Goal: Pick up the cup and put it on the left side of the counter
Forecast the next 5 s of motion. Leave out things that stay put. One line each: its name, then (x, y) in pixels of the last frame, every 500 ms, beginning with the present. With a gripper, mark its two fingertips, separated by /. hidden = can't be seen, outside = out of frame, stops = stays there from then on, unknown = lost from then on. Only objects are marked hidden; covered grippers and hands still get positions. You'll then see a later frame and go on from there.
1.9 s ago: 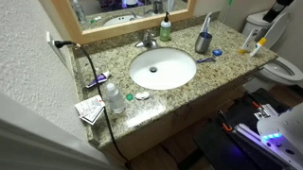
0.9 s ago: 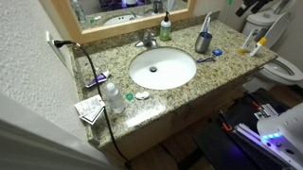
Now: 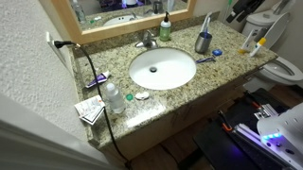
metal cup with toothbrush: (203, 43) (203, 43) (203, 43) (203, 43) (203, 43) (203, 43) (203, 43) (202, 43) (203, 40) (201, 24) (201, 20)
gripper: (238, 20)/(229, 21) (236, 20)/(228, 21) (221, 25)/(209, 28) (216, 26)/(205, 28) (208, 31)/(197, 32) (207, 32)/(195, 34) (202, 36)/(191, 38) (198, 40)/(191, 41) (198, 41)/(197, 41) (195, 24)/(194, 24) (197, 17)/(196, 18)

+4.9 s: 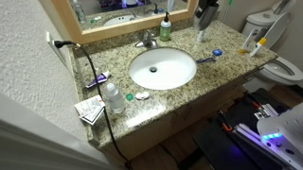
metal cup with toothbrush: (205, 17) (173, 40) (161, 40) (152, 41) (143, 45) (133, 48) (124, 48) (119, 48) (118, 50) stops
gripper: (199, 16)/(198, 16) (169, 42)/(168, 43) (167, 45)/(166, 46) (143, 44)/(142, 45) (143, 53)/(142, 54) (121, 49)/(120, 49) (119, 52)/(118, 53) (115, 52)/(114, 52) (112, 50)/(111, 51) (111, 53)/(110, 53) (115, 55)/(114, 56)

